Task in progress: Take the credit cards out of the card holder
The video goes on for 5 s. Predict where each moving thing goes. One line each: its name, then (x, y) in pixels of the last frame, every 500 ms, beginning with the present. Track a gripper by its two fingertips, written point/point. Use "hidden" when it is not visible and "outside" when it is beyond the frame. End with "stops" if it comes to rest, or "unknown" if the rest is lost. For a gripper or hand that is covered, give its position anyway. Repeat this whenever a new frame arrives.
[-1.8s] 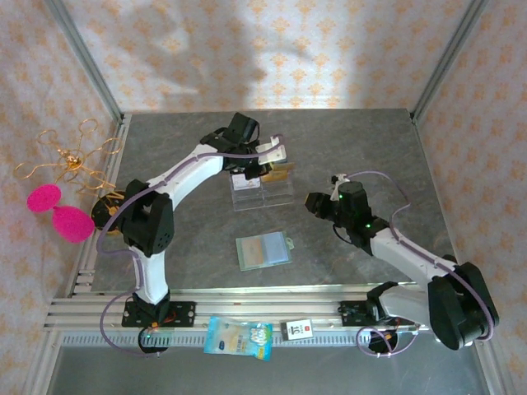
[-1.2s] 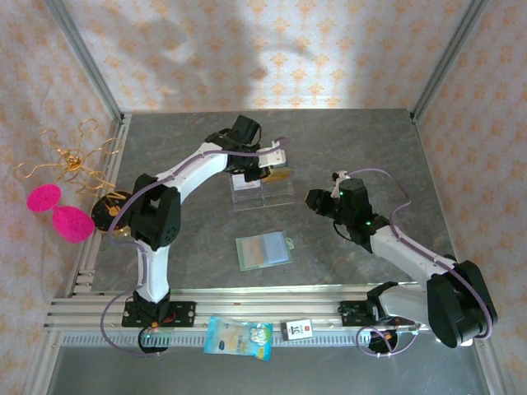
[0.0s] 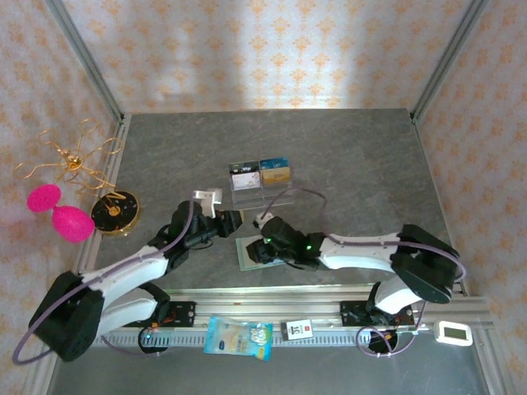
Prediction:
robot's left gripper: (236, 212)/(243, 213) (227, 210)/(233, 210) (236, 224)/(236, 224) (245, 245)/(245, 245) (273, 248)/(273, 248) (244, 237)/(244, 237) (240, 245)/(240, 245) (242, 247)/(242, 247) stops
robot's right gripper: (250, 247)/(260, 242) (246, 253)/(254, 248) (255, 245)/(255, 245) (252, 242)/(254, 242) (274, 233)/(282, 232) (261, 237)/(267, 236) (248, 244)/(253, 244) (253, 246)/(259, 245) (260, 245)/(265, 245) (260, 246)/(260, 246) (268, 247)/(268, 247)

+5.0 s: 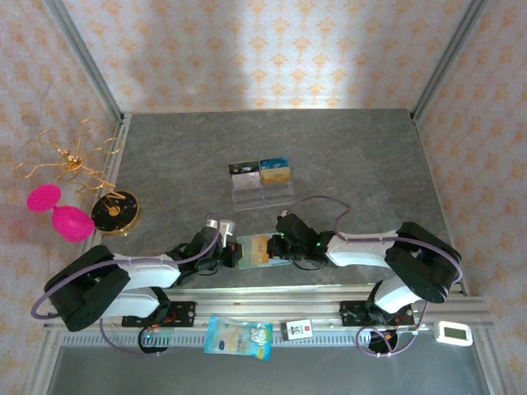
gold credit card: (260, 249) (262, 250) (262, 250) (270, 240) (277, 221) (271, 201) (264, 191) (263, 182) (278, 173) stops
robot's left gripper: (243, 248)/(243, 248) (251, 249)/(251, 249) (254, 250)/(254, 250) (253, 250)/(253, 250) (251, 210)/(258, 213) (251, 199)/(255, 202) (255, 200)/(256, 201) (251, 193)/(251, 193) (272, 176)/(272, 176) (276, 180)/(276, 180) (275, 174)/(275, 174)
robot's right gripper: (269, 247)/(269, 247) (270, 249)/(270, 249) (268, 247)/(271, 248) (281, 240)/(281, 240) (282, 210)/(282, 210) (281, 193)/(281, 193) (272, 191)/(272, 191) (271, 194)/(273, 194) (314, 199)/(316, 199) (319, 200)/(320, 200) (320, 196)/(321, 196)

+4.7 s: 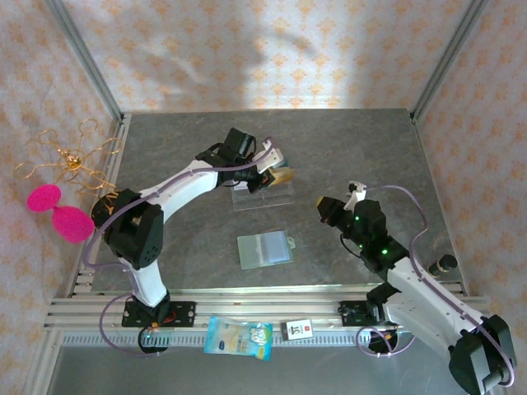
robot's left gripper: (274, 178)/(274, 178) (275, 173)/(275, 173) (272, 172)/(272, 172) (271, 171)/(271, 171) (268, 162)/(272, 167) (267, 161)/(274, 166) (269, 173)/(276, 176) (262, 170)/(269, 173) (264, 167)/(270, 170) (267, 170)/(272, 172) (271, 174)/(272, 175)
robot's right gripper: (320, 198)/(321, 199) (319, 195)/(320, 196) (319, 196)/(319, 196) (318, 196)/(318, 196) (313, 196)/(320, 198) (306, 191)/(312, 193) stops

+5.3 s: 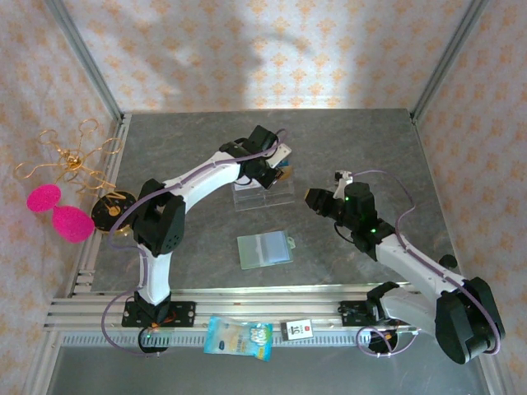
robot's left gripper: (273, 176)/(273, 176) (270, 178)/(270, 178) (270, 176)/(270, 176) (270, 169)/(270, 169) (267, 172)/(267, 172) (269, 170)/(269, 170) (267, 170)/(267, 172) (258, 137)/(274, 159) (174, 159)/(205, 158) (150, 188)/(180, 182) (142, 189)/(172, 180)
robot's right gripper: (308, 192)/(314, 194) (308, 192)/(314, 194) (308, 192)/(314, 194) (310, 194)/(317, 196) (313, 193)/(320, 196) (314, 194)/(321, 196) (314, 194)/(321, 196) (310, 191)/(325, 196) (324, 178)/(344, 191) (332, 172)/(355, 186) (349, 165)/(376, 176)

